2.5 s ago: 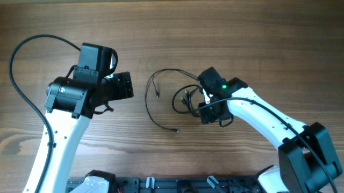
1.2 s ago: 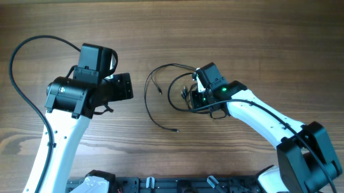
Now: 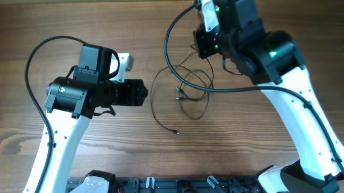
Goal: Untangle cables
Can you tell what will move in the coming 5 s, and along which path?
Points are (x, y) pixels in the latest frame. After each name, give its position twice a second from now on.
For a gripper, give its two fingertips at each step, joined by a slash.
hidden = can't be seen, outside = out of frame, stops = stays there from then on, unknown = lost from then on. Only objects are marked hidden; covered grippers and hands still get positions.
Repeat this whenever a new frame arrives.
black cable with large silver plugs: (196, 72) (198, 23) (227, 37) (268, 49) (311, 56) (331, 73) (333, 81) (336, 88) (337, 92) stops
robot's left gripper: (127, 92)/(147, 92) (142, 93)/(160, 99) (143, 95)/(160, 100) stops
robot's right gripper: (199, 30)/(199, 30) outside outside outside outside outside outside outside (340, 103)/(343, 126) (319, 98)/(319, 98) (333, 114)/(333, 114)

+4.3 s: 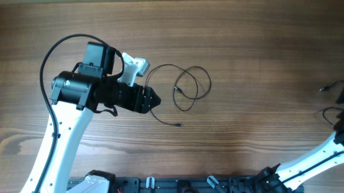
robot's left gripper: (143, 96)/(160, 101) (143, 96)/(160, 101) (143, 96)/(159, 102) (143, 97)/(159, 103) (143, 96)/(159, 103) (143, 95)/(160, 101) (144, 95)/(160, 100) (144, 95)/(160, 100) (144, 95)/(160, 100) (142, 88)/(164, 96) (138, 89)/(161, 96)
robot's right gripper: (338, 103)/(339, 116) (319, 100)/(319, 100) (325, 140)/(325, 140) (311, 137)/(311, 137) (318, 123)/(318, 123) (333, 105)/(333, 105) outside outside outside (312, 18)/(313, 31) (216, 59)/(220, 77)

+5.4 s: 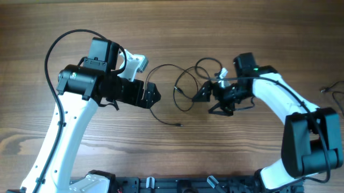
thin black looped cable: (181, 92) (181, 92) (193, 77) (206, 61) (236, 47) (287, 51) (330, 56) (329, 87) (331, 90) stops
robot's right gripper: (193, 100)/(209, 111) (177, 104)/(198, 108) (183, 101)/(183, 101) (191, 95)/(191, 95) (297, 13)/(297, 13) outside outside outside outside outside outside

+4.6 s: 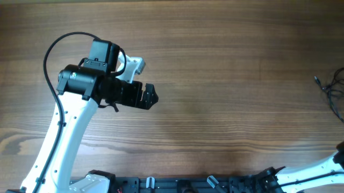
robot's right gripper: outside outside (287, 11)/outside outside (299, 57)/(320, 73) (257, 100)/(296, 89) (295, 167)/(340, 157) (234, 147)/(260, 116) (242, 95)/(281, 83) (240, 93)/(273, 88) (229, 105)/(257, 98)

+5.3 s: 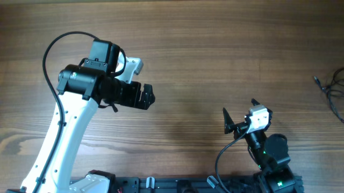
robot's left gripper: (128, 95)/(154, 100) (128, 93)/(154, 98) (133, 72)/(158, 79) (167, 81)/(191, 85) (173, 69)/(197, 75) (158, 67)/(183, 77) (99, 83)/(125, 87) (91, 95)/(116, 96) (91, 105)/(115, 100) stops
robot's right gripper: (224, 109)/(251, 100) (227, 107)/(254, 100) (243, 101)/(273, 98) stops

